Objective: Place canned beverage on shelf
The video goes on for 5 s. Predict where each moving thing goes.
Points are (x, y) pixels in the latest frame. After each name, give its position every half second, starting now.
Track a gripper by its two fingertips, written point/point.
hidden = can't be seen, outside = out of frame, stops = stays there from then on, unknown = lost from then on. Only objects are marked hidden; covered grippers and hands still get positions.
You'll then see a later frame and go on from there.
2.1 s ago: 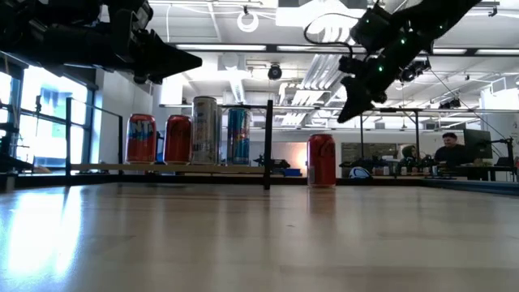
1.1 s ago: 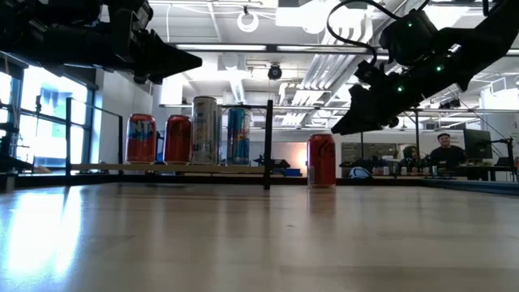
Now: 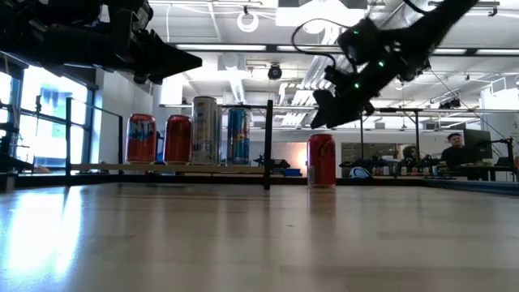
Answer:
red Coca-Cola can: (321, 161) (321, 161) (321, 161) (320, 161) (320, 161) (320, 160) (320, 160) (319, 130) (271, 137) (261, 153) (257, 154)
robot's right gripper: (311, 126)/(325, 126) (313, 114)/(325, 115) (315, 135)/(325, 133) (313, 128)/(323, 129) (314, 132)/(323, 133) (313, 137)/(322, 138) (315, 135)/(327, 138) (313, 99)/(330, 104) (268, 97)/(290, 107) (255, 106)/(280, 117) (297, 77)/(303, 79)

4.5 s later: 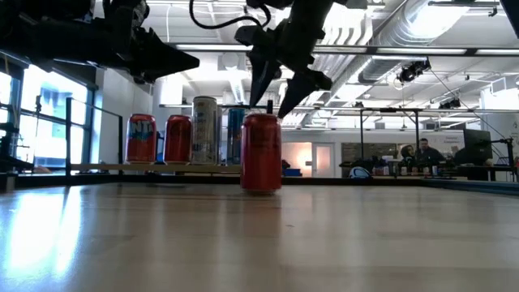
red Coca-Cola can: (261, 153) (257, 154) (252, 154) (251, 154) (242, 154) (240, 153) (221, 144) (189, 128) (163, 118) (165, 127) (166, 136)
robot's left gripper: (200, 62)/(200, 62) (200, 58)/(200, 58) (204, 74)/(204, 74) (214, 96)/(215, 93) (225, 116)/(232, 111) (240, 126)/(249, 121) (240, 123)/(244, 119) (204, 101)/(200, 96) (171, 78)/(171, 77) (171, 101)/(174, 101) (171, 110)/(176, 111)
robot's right gripper: (255, 106)/(280, 117) (297, 77)/(303, 79) (277, 132)/(277, 132) (281, 143)/(281, 143) (264, 150)/(264, 150) (261, 146)/(261, 146) stops

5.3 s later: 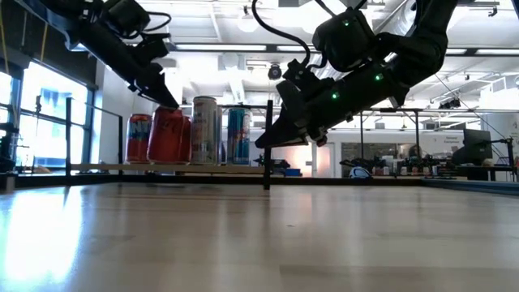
robot's left gripper: (172, 107)/(178, 108) (166, 84)/(174, 82) (145, 103)/(146, 103) (142, 125)/(142, 125) (152, 123)/(152, 123) (157, 88)/(157, 88) (158, 73)/(158, 73) stops
robot's right gripper: (257, 145)/(257, 145) (257, 146)/(257, 146) (258, 147)/(258, 147) (258, 148)/(258, 148) (259, 150)/(259, 150) (299, 110)/(299, 110) (497, 27)/(488, 35) outside outside outside outside

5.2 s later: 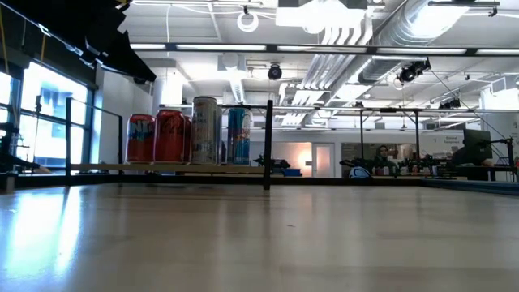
red strawberry Fanta can: hidden hidden hidden hidden (424, 137) (359, 139) (311, 141) (299, 141) (293, 142) stops
robot's left gripper: (156, 77)/(156, 77) (157, 76)/(157, 76) (157, 75)/(157, 75) (158, 75)/(158, 75) (158, 75)/(158, 75) (158, 76)/(158, 76) (162, 73)/(162, 73) (166, 76)/(166, 76) (169, 72)/(169, 72) stops
robot's right gripper: outside outside outside outside (444, 144)/(444, 144) (440, 148)/(440, 148) (354, 128)/(354, 128) (398, 128)/(398, 128) (328, 120)/(328, 120) (348, 130)/(348, 130) (362, 154)/(362, 154)

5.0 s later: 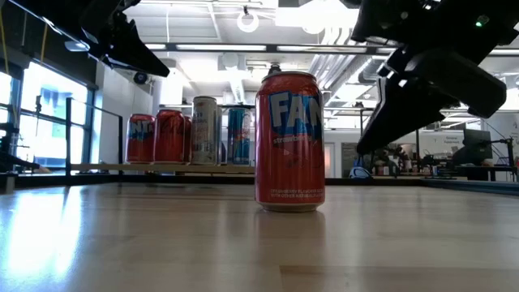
red strawberry Fanta can: (289, 142) (289, 142) (289, 142) (289, 142) (289, 142) (286, 143) (265, 146) (261, 147) (266, 147) (267, 148) (217, 134)
robot's left gripper: (170, 72)/(170, 72) (173, 66)/(173, 66) (176, 59)/(176, 59) (181, 53)/(181, 53) (204, 71)/(204, 71) (218, 78)/(216, 72) (240, 97)/(247, 82) (243, 99)/(253, 83) (262, 106)/(273, 92) (269, 111)/(280, 101) (240, 103)/(236, 96)
robot's right gripper: (361, 152)/(361, 152) (359, 160)/(359, 160) (357, 156)/(357, 156) (371, 137)/(371, 137) (347, 119)/(347, 119) (314, 109)/(314, 109) (275, 104)/(275, 104) (261, 127)/(261, 127) stops

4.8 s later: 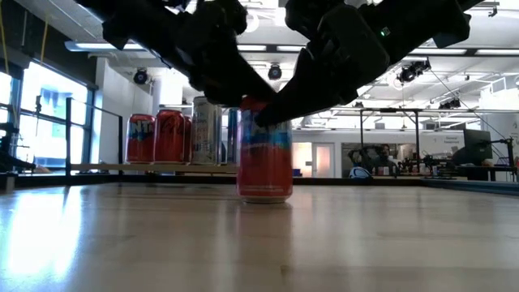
red strawberry Fanta can: (264, 148) (164, 119) (114, 106) (113, 114) (118, 126) (129, 134) (135, 135) (135, 135) (131, 135) stops
robot's left gripper: (268, 112)/(271, 102) (192, 84)/(182, 76) (137, 75)/(129, 74) (134, 87)/(127, 90) (138, 100)/(136, 103) (139, 106)/(140, 109) (135, 98)/(138, 103) (134, 106)/(135, 106) (122, 110)/(122, 110) (137, 91)/(137, 91) (121, 110)/(121, 110)
robot's right gripper: (258, 122)/(258, 122) (260, 124)/(260, 124) (259, 123)/(259, 123) (259, 121)/(259, 121) (259, 121)/(259, 121) (259, 121)/(259, 121) (259, 122)/(259, 122) (259, 121)/(259, 121) (259, 121)/(259, 121) (260, 123)/(260, 123) (273, 120)/(273, 120)

